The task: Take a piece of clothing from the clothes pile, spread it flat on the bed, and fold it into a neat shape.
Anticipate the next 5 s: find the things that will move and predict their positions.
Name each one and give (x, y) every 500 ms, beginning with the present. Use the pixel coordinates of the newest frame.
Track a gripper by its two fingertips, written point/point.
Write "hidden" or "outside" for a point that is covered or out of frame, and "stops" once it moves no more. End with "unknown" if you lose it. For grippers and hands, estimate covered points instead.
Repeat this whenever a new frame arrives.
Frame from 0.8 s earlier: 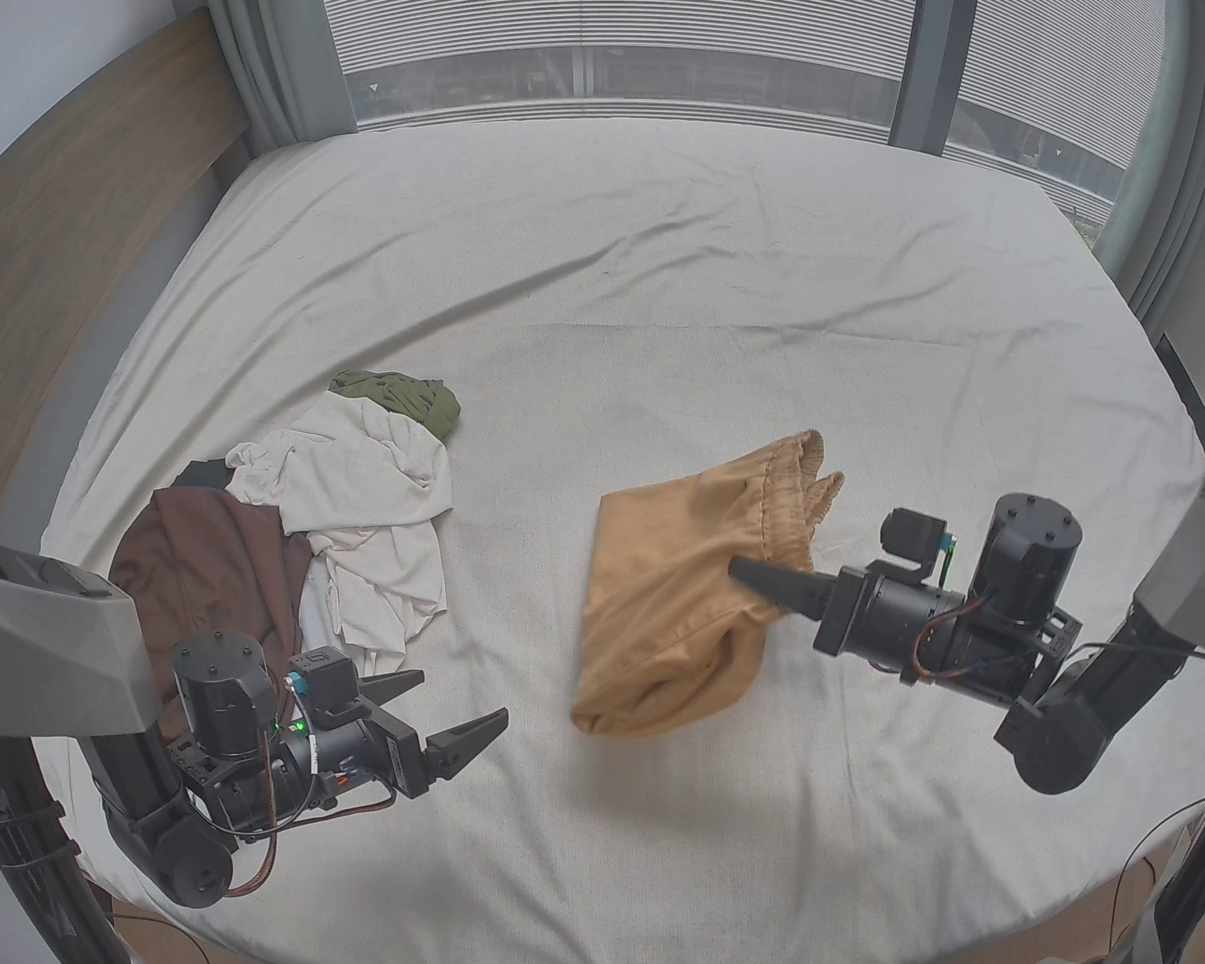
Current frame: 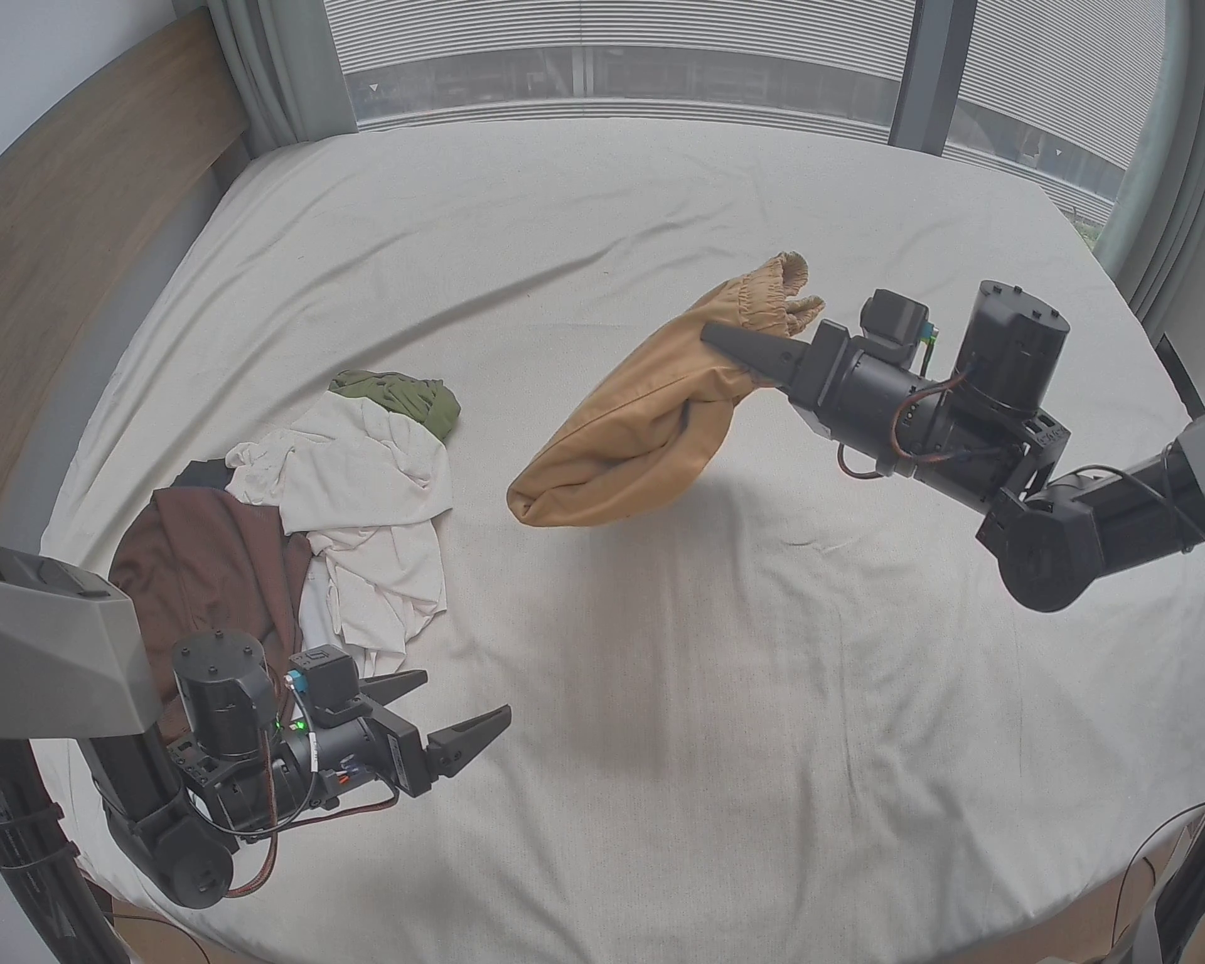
tan shorts: (659, 401) (648, 380) (639, 359) (643, 421) (671, 440) stops
robot's left gripper: (426, 674)/(506, 712) (427, 676)/(507, 713) (426, 677)/(505, 711) (426, 677)/(505, 711) (430, 675)/(509, 709) (430, 674)/(509, 706) (426, 643)/(506, 678) (330, 602)/(402, 660) (194, 636)/(261, 700) (129, 769)/(192, 859) (79, 778)/(140, 867)
robot's right gripper: (703, 324)/(714, 334) (682, 309)/(693, 319) (669, 263)/(680, 272) (694, 419)/(706, 424) (741, 474)/(751, 478) (724, 509)/(774, 522) (795, 572)/(847, 568) (957, 577)/(991, 544) (1117, 647)/(1135, 588) (1167, 793)/(1191, 709) (1137, 836)/(1187, 747)

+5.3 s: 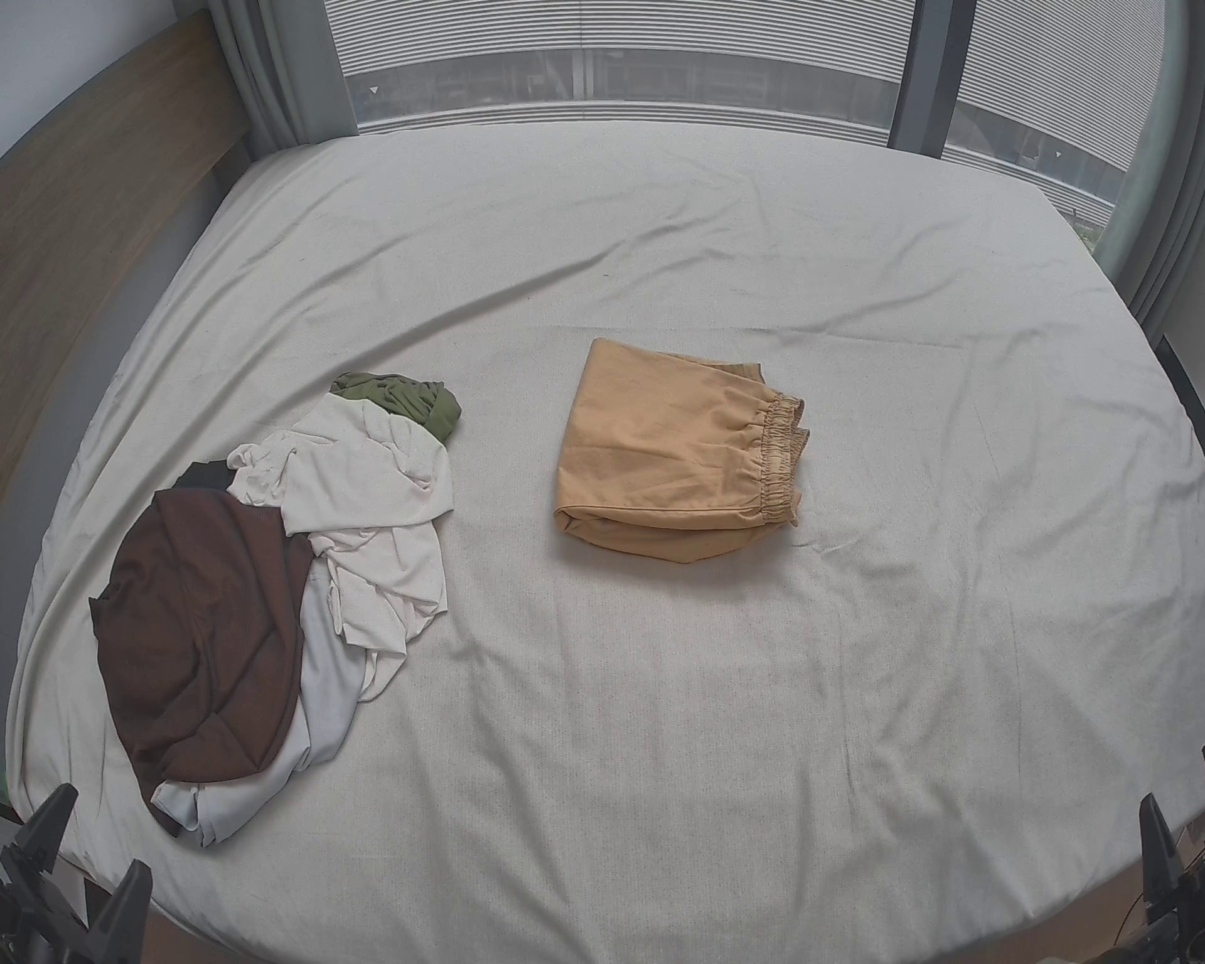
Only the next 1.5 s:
robot's left gripper: (74, 791)/(144, 862) (51, 795)/(128, 836) (39, 797)/(117, 836) (56, 807)/(142, 858)

